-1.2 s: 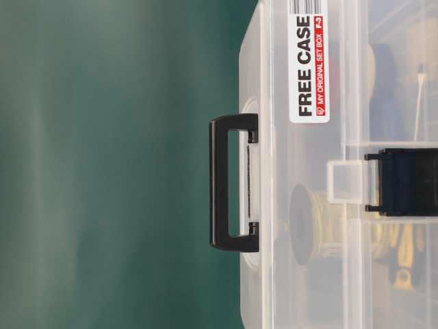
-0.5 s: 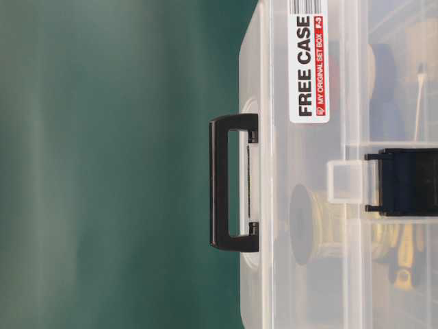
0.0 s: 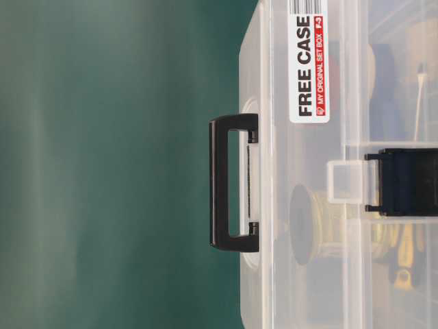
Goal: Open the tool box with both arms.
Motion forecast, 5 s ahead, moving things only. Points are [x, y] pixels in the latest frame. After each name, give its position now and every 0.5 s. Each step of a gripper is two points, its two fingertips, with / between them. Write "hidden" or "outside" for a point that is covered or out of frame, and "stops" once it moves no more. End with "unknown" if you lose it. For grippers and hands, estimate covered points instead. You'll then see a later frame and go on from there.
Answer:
translucent toolbox lid with black handle: [294, 175] [294, 175] [294, 175] [280, 174] [248, 175] [221, 178] [213, 183] [218, 187] [224, 185] [242, 184] [242, 184]
right gripper: outside outside [265, 7]/[267, 2] [253, 8]/[255, 3] [222, 10]/[225, 5] [199, 19]/[204, 14] [196, 36]/[202, 32] [192, 52]/[198, 49] [189, 51]/[195, 47] [177, 32]/[183, 29] [182, 30]/[189, 26]
left gripper: outside outside outside outside outside outside outside [192, 325]/[198, 327] [203, 321]/[209, 324] outside outside

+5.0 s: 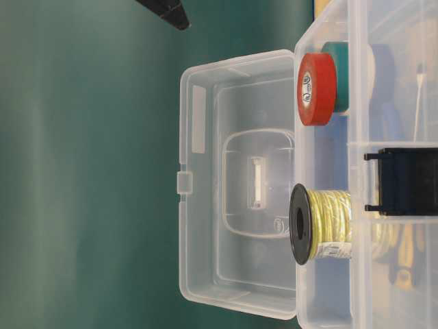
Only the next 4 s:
right gripper: [182, 29]/[189, 26] [192, 22]/[199, 17] outside outside outside outside outside outside outside

